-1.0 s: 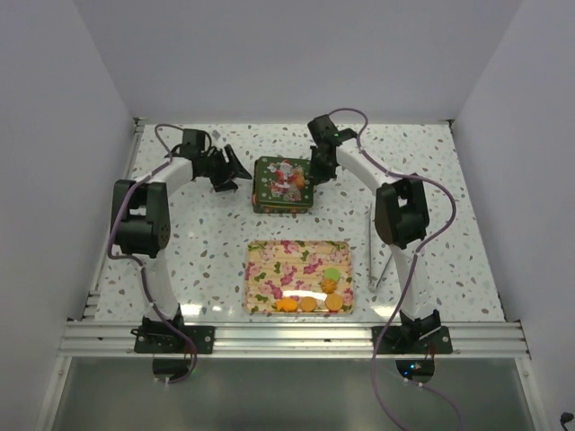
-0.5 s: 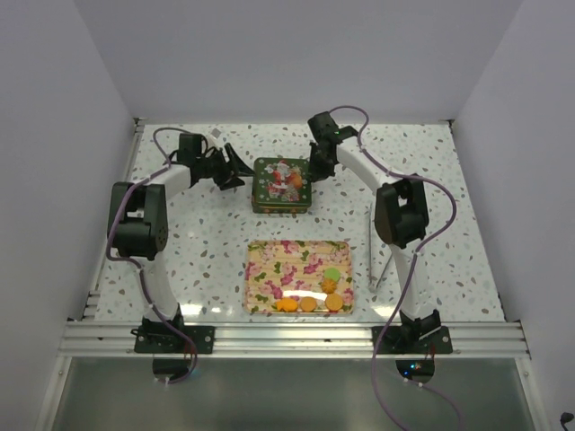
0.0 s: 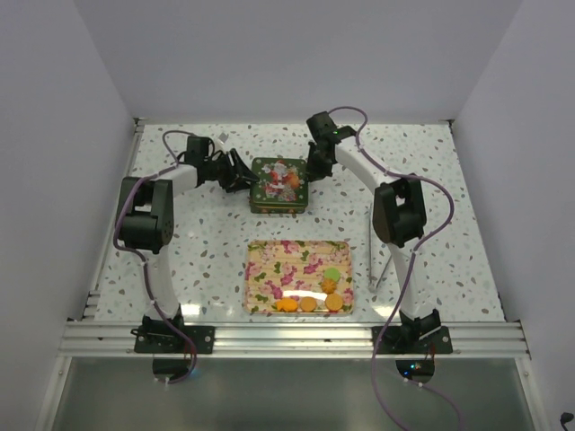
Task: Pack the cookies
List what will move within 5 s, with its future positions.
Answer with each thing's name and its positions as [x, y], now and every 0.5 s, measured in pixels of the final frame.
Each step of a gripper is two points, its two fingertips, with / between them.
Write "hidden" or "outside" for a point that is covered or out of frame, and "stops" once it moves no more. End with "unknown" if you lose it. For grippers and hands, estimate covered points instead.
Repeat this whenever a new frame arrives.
robot's left gripper: [251, 186]/[259, 179] [251, 186]/[259, 180] [251, 184]/[257, 179] [242, 192]/[255, 179] [232, 188]/[246, 174] [218, 170]/[233, 156] [223, 144]/[246, 134] [182, 151]/[217, 145] [146, 196]/[184, 192] [160, 236]/[191, 230] [161, 221]/[191, 216]
robot's right gripper: [310, 181]/[310, 181] [307, 182]/[307, 182] [307, 182]/[307, 182] [303, 184]/[303, 184] [301, 180]/[318, 184] [316, 157]/[337, 162] [314, 154]/[338, 157] [325, 198]/[348, 196] [332, 218]/[355, 219] [347, 225]/[372, 227] [349, 231]/[375, 236]

